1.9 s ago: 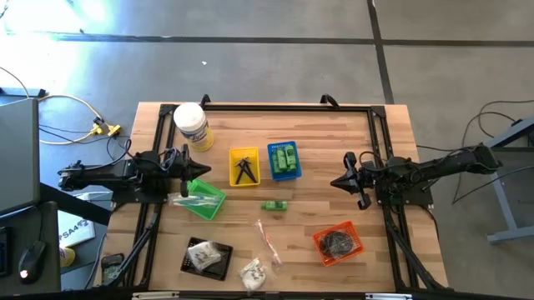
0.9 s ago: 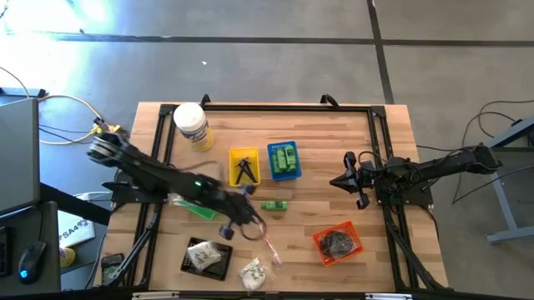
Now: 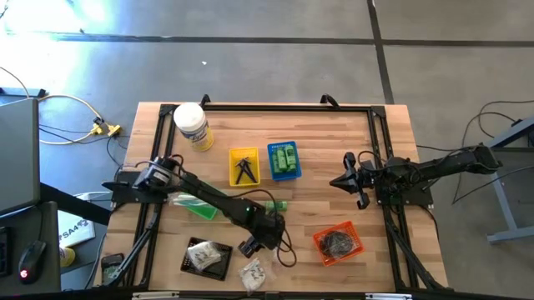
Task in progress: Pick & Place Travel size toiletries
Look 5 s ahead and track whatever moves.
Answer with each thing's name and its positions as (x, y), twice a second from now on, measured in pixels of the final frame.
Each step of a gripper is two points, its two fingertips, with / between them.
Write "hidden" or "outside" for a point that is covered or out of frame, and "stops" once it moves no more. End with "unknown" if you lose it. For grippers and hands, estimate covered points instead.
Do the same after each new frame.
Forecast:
pink toothbrush in clear wrapper: (269, 244) (268, 242) (268, 239) hidden (199, 190) (196, 197) stops
robot's left gripper: (273, 237)/(264, 247) (270, 240)/(265, 245) (267, 234)/(266, 236) (239, 203)/(239, 204) (195, 189)/(196, 190) (188, 194)/(188, 195) (191, 194)/(191, 197) (192, 185)/(191, 197) (197, 169)/(198, 177) (198, 165)/(198, 165) (203, 172)/(203, 172)

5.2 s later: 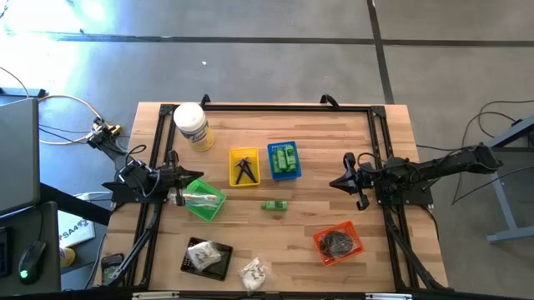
small green bottle: (275, 205) (275, 205) (275, 205) (275, 205) (275, 205) (275, 205) (270, 204) (282, 155) (283, 157) stops
robot's right gripper: (329, 184)/(329, 184) (321, 173)/(321, 173) (286, 188)/(286, 186) (274, 212)/(273, 197) (278, 214)/(278, 199) (278, 213)/(278, 201) (274, 209)/(274, 202) (280, 163)/(284, 158) (282, 167)/(288, 163) (279, 173)/(286, 165) (281, 169)/(289, 160)

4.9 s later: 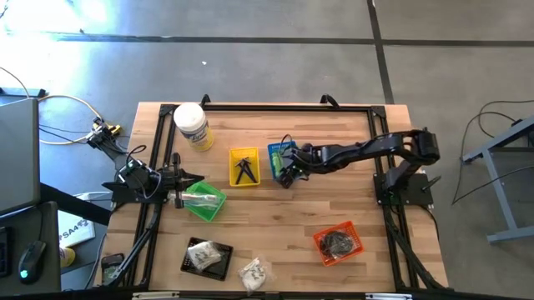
clear bag of white toiletries: (253, 275) (253, 275) (253, 275) (253, 275) (253, 275) (253, 275) (253, 275) (253, 275) (253, 275) (246, 264) (238, 250)
robot's left gripper: (204, 178)/(204, 178) (204, 178)/(204, 178) (204, 178)/(204, 178) (204, 176)/(204, 176) (204, 176)/(204, 176) (213, 188)/(213, 188) (250, 247)/(249, 251) (253, 258)/(255, 274) (252, 258)/(257, 274) (254, 260)/(256, 269) (258, 267)/(258, 269)
robot's right gripper: (279, 172)/(287, 163) (289, 173)/(293, 161) (339, 184)/(339, 182) (345, 184)/(345, 184) (341, 184)/(341, 184) stops

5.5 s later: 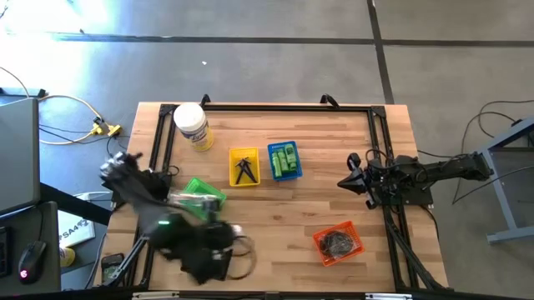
clear bag of white toiletries: (229, 237) (209, 201) (200, 208) (205, 213) (214, 241) hidden hidden hidden hidden hidden hidden
robot's left gripper: (233, 229)/(233, 229) (207, 191)/(207, 191) (199, 201)/(199, 202) (203, 204)/(203, 204) (215, 232)/(215, 232) (216, 237)/(216, 238) (210, 248)/(210, 249) (208, 250)/(208, 255) (208, 249)/(209, 262) (203, 245)/(203, 261) (231, 229)/(225, 240)

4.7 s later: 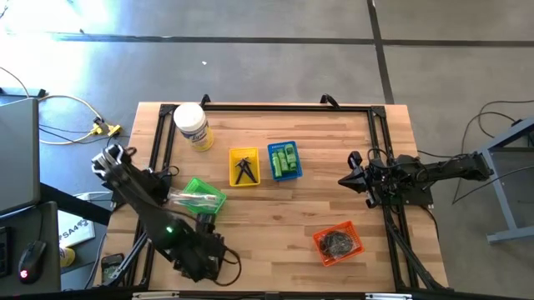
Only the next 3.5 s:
robot's left gripper: (213, 237)/(209, 253) (234, 206)/(232, 209) (224, 166)/(224, 166) (212, 158)/(212, 158) (212, 167)/(212, 167) (209, 169)/(209, 169) (210, 169)/(210, 169) (212, 165)/(212, 165)
robot's right gripper: (338, 182)/(338, 182) (338, 182)/(338, 182) (334, 167)/(334, 167) stops

